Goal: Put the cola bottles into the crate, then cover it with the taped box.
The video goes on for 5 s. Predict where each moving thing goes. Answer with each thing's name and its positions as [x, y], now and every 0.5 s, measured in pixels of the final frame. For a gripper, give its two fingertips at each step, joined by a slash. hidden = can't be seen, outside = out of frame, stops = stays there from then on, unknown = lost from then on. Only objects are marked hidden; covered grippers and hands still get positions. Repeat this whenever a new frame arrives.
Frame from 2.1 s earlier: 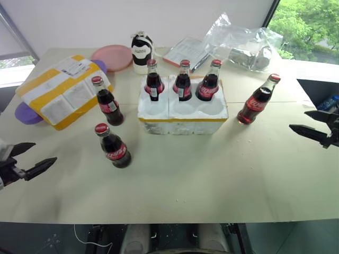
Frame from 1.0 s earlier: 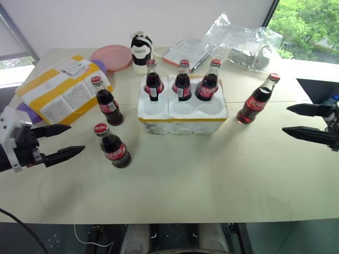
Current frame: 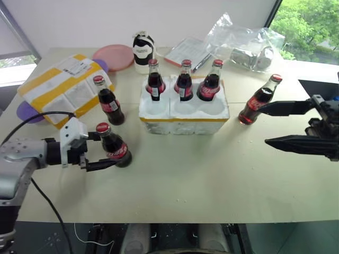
glass cola bottle: [114, 147] [115, 144] [121, 112] [169, 74] [190, 81] [195, 91] [193, 96] [191, 98] stops
glass cola bottle: [110, 102] [110, 102] [112, 100] [115, 99] [117, 98] [117, 98] [116, 99] [114, 99] [114, 99] [114, 99] [112, 97]
glass cola bottle: [259, 101] [259, 101] [263, 102] [266, 104] [269, 104] [270, 104] [267, 103] [265, 103] stops
white foam box with yellow tape: [65, 91] [65, 91] [67, 88] [71, 86] [72, 84] [73, 84] [71, 85] [69, 86] stops
left gripper: [110, 137]/[118, 162] [122, 135]/[129, 156] [132, 109]/[141, 128] [177, 74]/[184, 94] [196, 80]/[203, 98] [199, 89]/[203, 108] [182, 76]/[185, 100] [148, 72]/[157, 96] [122, 81]/[138, 98] [96, 91]/[118, 100] [111, 90]/[129, 98]
right gripper: [256, 110]/[264, 141] [256, 107]/[261, 137] [252, 111]/[252, 138] [245, 121]/[242, 146] [244, 122]/[238, 145] [248, 120]/[240, 141] [250, 114]/[240, 135] [246, 110]/[237, 131] [243, 108]/[234, 129] [239, 107]/[231, 127] [238, 105]/[229, 125]

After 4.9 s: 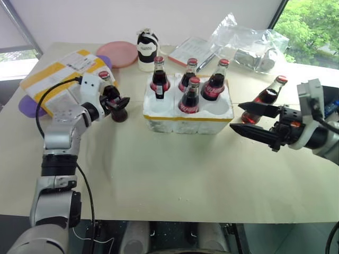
glass cola bottle: [113, 98] [109, 89] [148, 58] [160, 83] [160, 96] stops
glass cola bottle: [263, 102] [266, 103] [265, 103] [265, 103] [265, 103] [264, 103] [263, 102] [263, 102] [268, 99] [263, 67] [229, 75]
left gripper: [112, 91]/[130, 98] [110, 86]/[128, 94] [158, 57]/[169, 72] [170, 81]/[176, 98] [163, 91]/[169, 113] [137, 97]/[142, 123] [141, 103]/[153, 125] [146, 104]/[157, 126] [147, 104]/[159, 126] stops
right gripper: [238, 105]/[229, 125] [238, 106]/[229, 125] [239, 105]/[229, 124] [246, 107]/[235, 125] [258, 108]/[244, 122] [281, 108]/[261, 115] [276, 111]/[257, 112] [272, 103]/[252, 103] [271, 96]/[254, 98] [262, 65]/[244, 68] [229, 74]/[210, 79]

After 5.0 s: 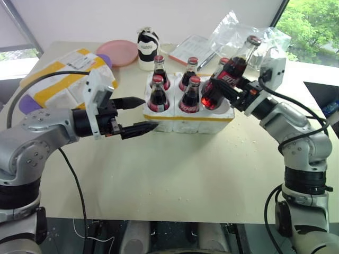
glass cola bottle: [229, 75] [225, 91] [216, 98] [215, 98] [218, 99] stops
white foam box with yellow tape: [68, 85] [68, 85] [66, 86] [65, 87] [67, 86] [67, 86] [69, 83] [80, 75] [125, 70] [171, 66] [199, 61]
left gripper: [146, 102]/[159, 124] [144, 100]/[157, 123] [108, 103]/[125, 121] [43, 111]/[65, 123] [21, 110]/[37, 125] [31, 103]/[43, 115] [32, 100]/[40, 109] [32, 83]/[40, 93] [72, 71]/[78, 82] [112, 59]/[115, 70] [134, 48]/[136, 63]
right gripper: [229, 74]/[210, 79] [227, 89]/[210, 97] [239, 85]/[224, 101] [259, 76]/[249, 99] [245, 79]/[244, 109] [260, 64]/[261, 100] [266, 63]/[264, 97] [262, 79]/[259, 111] [261, 82]/[256, 113] [261, 86]/[254, 114] [261, 86]/[252, 114]

